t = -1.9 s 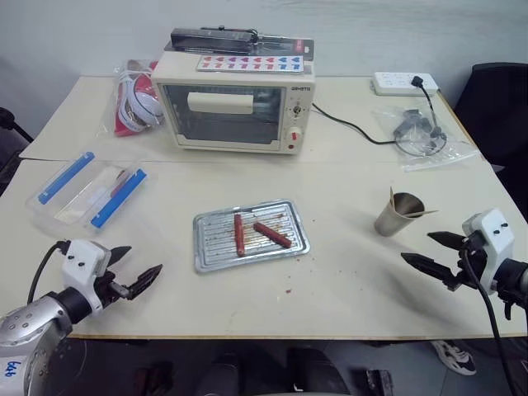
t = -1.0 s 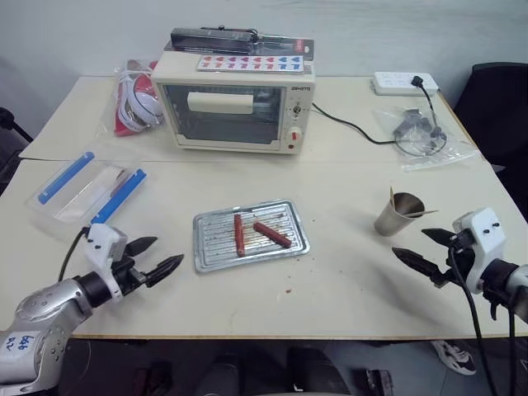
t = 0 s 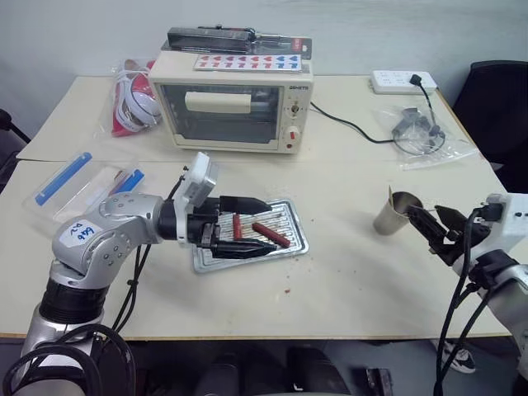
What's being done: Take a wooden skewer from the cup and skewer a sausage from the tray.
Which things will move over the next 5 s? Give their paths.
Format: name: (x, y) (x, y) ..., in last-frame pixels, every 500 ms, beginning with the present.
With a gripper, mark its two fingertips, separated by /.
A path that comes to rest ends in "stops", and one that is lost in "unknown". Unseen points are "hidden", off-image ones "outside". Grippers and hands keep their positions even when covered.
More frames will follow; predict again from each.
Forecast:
wooden skewer: (408, 216) (408, 216) (417, 201) (395, 180) (323, 181) (294, 181) (290, 173) (288, 170) stops
wooden skewer: (393, 209) (393, 209) (398, 213) (399, 215) (402, 216) hidden hidden hidden hidden hidden hidden
left gripper: (272, 208)/(277, 247) (276, 203)/(281, 244) (279, 200)/(284, 241) (278, 202)/(284, 242) (263, 189)/(276, 227) (266, 174)/(279, 203) (277, 171)/(287, 190) (278, 163)/(289, 181) (282, 163)/(291, 174) (288, 164)/(294, 170) (295, 161)/(299, 168)
right gripper: (435, 206)/(407, 207) (420, 203)/(409, 206) (437, 181)/(434, 186) (424, 149)/(421, 154) (351, 148)/(349, 152) (323, 152)/(321, 156) (322, 144)/(319, 148) (320, 140)/(317, 144) (321, 134)/(318, 138) stops

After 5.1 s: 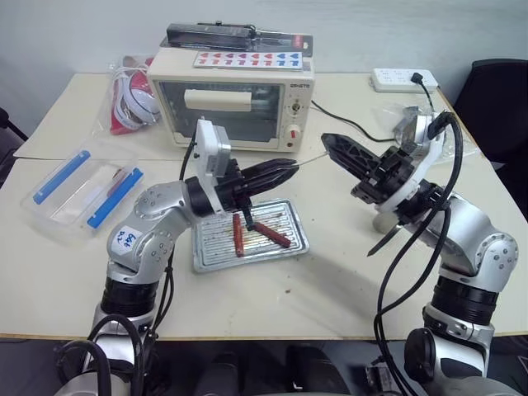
wooden skewer: (290, 167) (275, 160) (186, 214) (181, 221) (180, 217) (181, 210) (182, 207) (184, 205) (198, 224) (221, 231) (231, 232)
red sausage: (272, 235) (272, 235) (266, 235) (266, 235) (266, 235) (265, 236) (267, 234) (267, 234) (300, 229) (296, 237) (290, 240)
left gripper: (296, 161)/(299, 167) (276, 158)/(280, 163) (199, 208)/(201, 214) (184, 217)/(186, 223) (182, 213)/(184, 219) (183, 207)/(186, 214) (184, 204)/(186, 210) (186, 201)/(188, 208) (200, 220)/(201, 227) (224, 227)/(225, 234) (233, 228)/(234, 235)
right gripper: (323, 134)/(321, 138) (327, 150)/(327, 161) (300, 220)/(290, 238) (274, 226)/(263, 240) (267, 230)/(258, 245) (266, 232)/(260, 242) (273, 233)/(268, 242) (273, 233)/(268, 242) (310, 224)/(308, 236) (307, 231)/(305, 244) (300, 233)/(298, 247)

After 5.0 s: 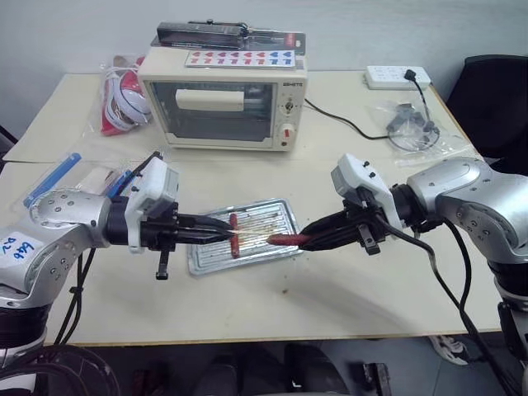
wooden skewer: (231, 232) (227, 231) (227, 229) (228, 227) (229, 226) (229, 226) (232, 226) (239, 226) (238, 241) (169, 207) (131, 207)
red sausage: (290, 240) (289, 240) (288, 237) (287, 234) (287, 232) (287, 231) (288, 232) (289, 232) (285, 246) (212, 186) (163, 183)
left gripper: (233, 228)/(234, 235) (229, 227)/(230, 234) (229, 225)/(230, 233) (229, 223)/(231, 231) (229, 222)/(231, 229) (230, 221)/(231, 229) (233, 222)/(235, 229) (241, 222)/(243, 229) (239, 236)/(240, 244) (168, 205)/(172, 210) (119, 197)/(126, 202)
right gripper: (300, 233)/(298, 247) (299, 234)/(298, 248) (299, 232)/(298, 246) (299, 229)/(297, 242) (299, 227)/(297, 240) (299, 227)/(297, 240) (301, 226)/(298, 240) (301, 226)/(299, 240) (287, 213)/(290, 245) (292, 185)/(291, 228) (289, 177)/(286, 219)

